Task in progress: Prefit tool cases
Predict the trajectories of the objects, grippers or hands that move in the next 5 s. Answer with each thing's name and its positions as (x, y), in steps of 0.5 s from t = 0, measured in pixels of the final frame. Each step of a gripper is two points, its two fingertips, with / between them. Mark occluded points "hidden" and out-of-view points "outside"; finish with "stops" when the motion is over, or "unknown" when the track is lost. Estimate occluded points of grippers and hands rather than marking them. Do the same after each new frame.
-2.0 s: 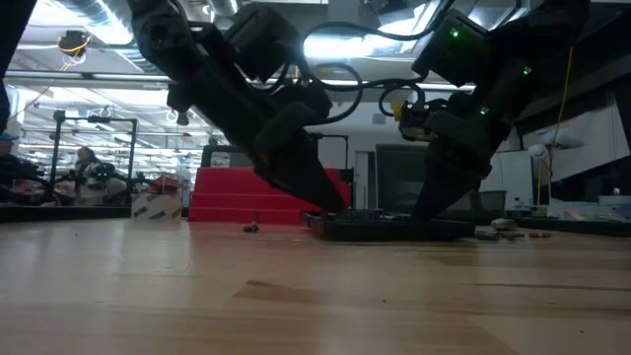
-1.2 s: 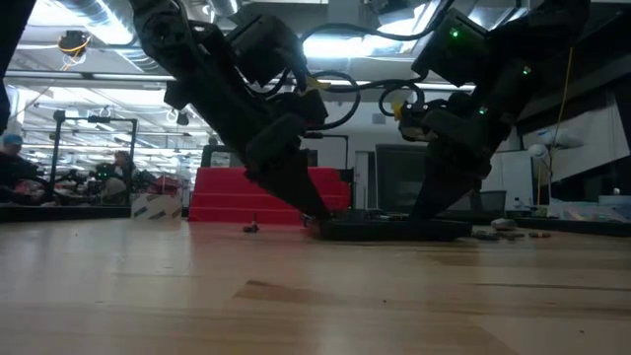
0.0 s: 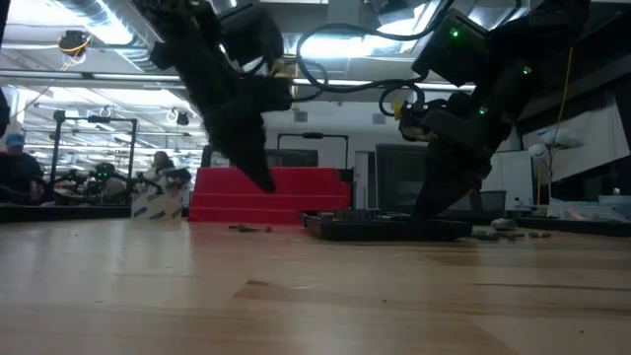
small metal socket: (330, 216) (330, 216) (329, 216) (328, 216) (328, 216) (328, 216) (328, 216) (330, 216) (329, 216) (330, 216) (306, 211)
left gripper: (269, 192)/(274, 190) (306, 200)/(310, 197) (319, 212)/(324, 209) (316, 190)/(321, 187) (314, 161)/(320, 157) (323, 204)/(330, 199) (314, 216)/(320, 211) (323, 207)/(328, 204) (327, 205)/(332, 201) (328, 217)/(333, 214) (304, 211)/(310, 208)

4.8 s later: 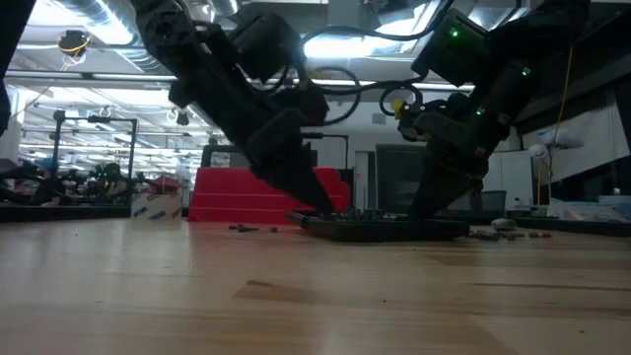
black socket tool case: (380, 226) (379, 226) (378, 226) (376, 226) (375, 227) (372, 227) (358, 228) (351, 228) (342, 229) stops
small metal socket: (330, 214) (270, 206) (253, 218) (258, 229) (258, 229) (258, 229) (258, 229) (258, 229) hidden hidden hidden
small metal socket: (340, 215) (340, 215) (340, 215) (342, 215) (343, 215) (321, 214) (298, 214) (296, 214) (289, 214) stops
left gripper: (328, 214)/(333, 211) (268, 206)/(274, 203) (258, 191)/(263, 189) (277, 174)/(282, 172) (283, 174)/(288, 172) (278, 183)/(283, 180) (273, 176)/(278, 173) (278, 148)/(283, 145) (294, 141)/(299, 138) (297, 165)/(303, 162) (282, 205)/(297, 203)
right gripper: (406, 223)/(412, 225) (406, 223)/(412, 225) (406, 222)/(412, 224) (425, 211)/(431, 213) (442, 221)/(453, 223) (441, 231)/(453, 233) (425, 222)/(435, 224) (388, 198)/(394, 200) (377, 222)/(384, 224) stops

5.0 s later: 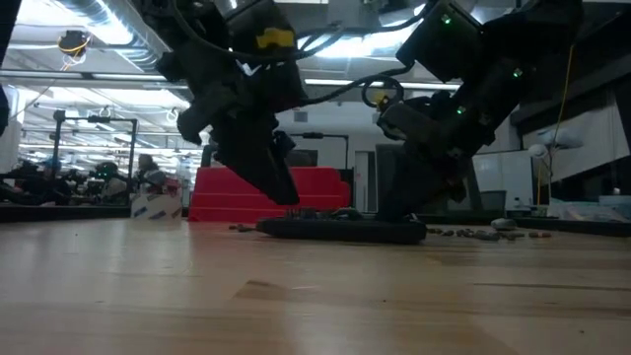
small metal socket: (289, 214) (291, 215) (295, 197) (242, 194) (240, 226) stops
left gripper: (282, 205)/(297, 203) (288, 214)/(297, 212) (295, 195)/(301, 192) (241, 195)/(248, 191) (262, 177)/(272, 176) (280, 185)/(292, 182) (299, 193)/(312, 188) (288, 203)/(303, 198) (279, 215)/(295, 209) (284, 222)/(293, 219) (283, 221)/(290, 218)

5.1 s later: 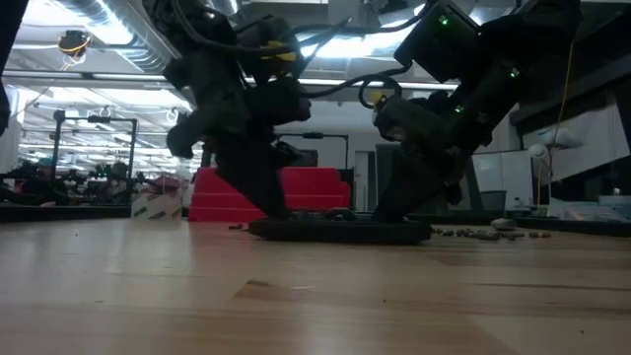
black socket tool case: (340, 230) (341, 230) (341, 230) (341, 230) (341, 230) (340, 230) (342, 230) (334, 232) (353, 230) (361, 230) (361, 230)
left gripper: (282, 221)/(290, 218) (286, 200)/(293, 197) (283, 197)/(295, 193) (276, 204)/(295, 201) (281, 213)/(296, 211) (290, 223)/(297, 220) (304, 195)/(310, 192) (301, 177)/(308, 175) (289, 180)/(296, 177) (285, 180)/(292, 177) (293, 152)/(302, 150)
right gripper: (372, 222)/(379, 224) (372, 222)/(379, 224) (373, 222)/(380, 224) (373, 222)/(380, 224) (372, 222)/(379, 224) (372, 222)/(379, 224) (372, 222)/(379, 224) (375, 224)/(383, 226) (382, 210)/(389, 212) (385, 196)/(391, 198) (380, 205)/(387, 207)

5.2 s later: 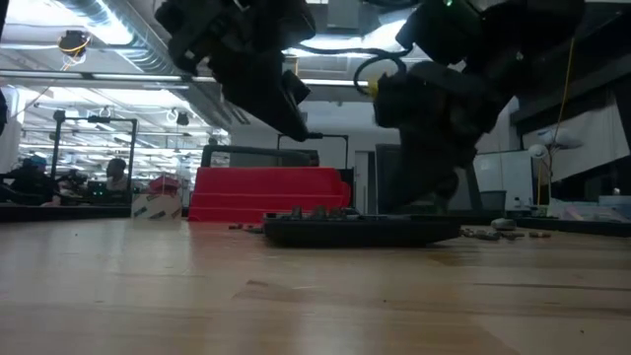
black socket tool case: (361, 230) (358, 230) (355, 230) (354, 230) (349, 230) stops
left gripper: (297, 141)/(307, 139) (288, 168)/(305, 169) (279, 194)/(304, 199) (282, 221)/(308, 222) (286, 222)/(298, 221) (285, 195)/(293, 192) (283, 190)/(297, 187) (279, 211)/(302, 207) (281, 224)/(293, 223) (292, 205)/(298, 204) (286, 196)/(294, 194)
right gripper: (379, 208)/(385, 210) (378, 216)/(385, 218) (377, 224)/(385, 226) stops

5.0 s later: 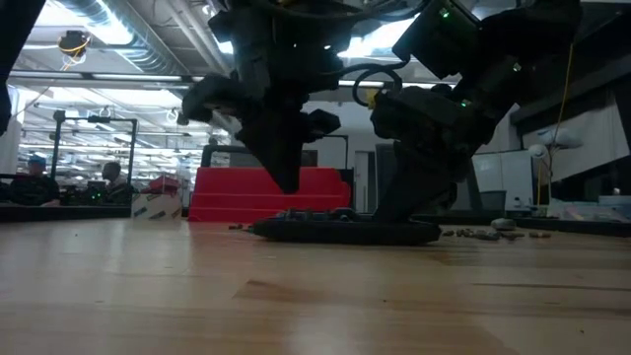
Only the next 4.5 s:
left gripper: (287, 194)/(295, 192) (266, 219)/(283, 217) (278, 212)/(296, 209) (275, 222)/(295, 220) (276, 210)/(297, 208) (284, 223)/(296, 222) (293, 205)/(299, 204) (292, 194)/(298, 193) (288, 195)/(294, 194) (284, 196)/(290, 195)
right gripper: (373, 223)/(381, 225) (373, 223)/(381, 225) (373, 223)/(381, 225) (372, 223)/(380, 225) (371, 222)/(379, 224) (371, 222)/(379, 224) (374, 221)/(381, 223) (367, 201)/(374, 205) (348, 203)/(355, 207) (326, 216)/(333, 219)

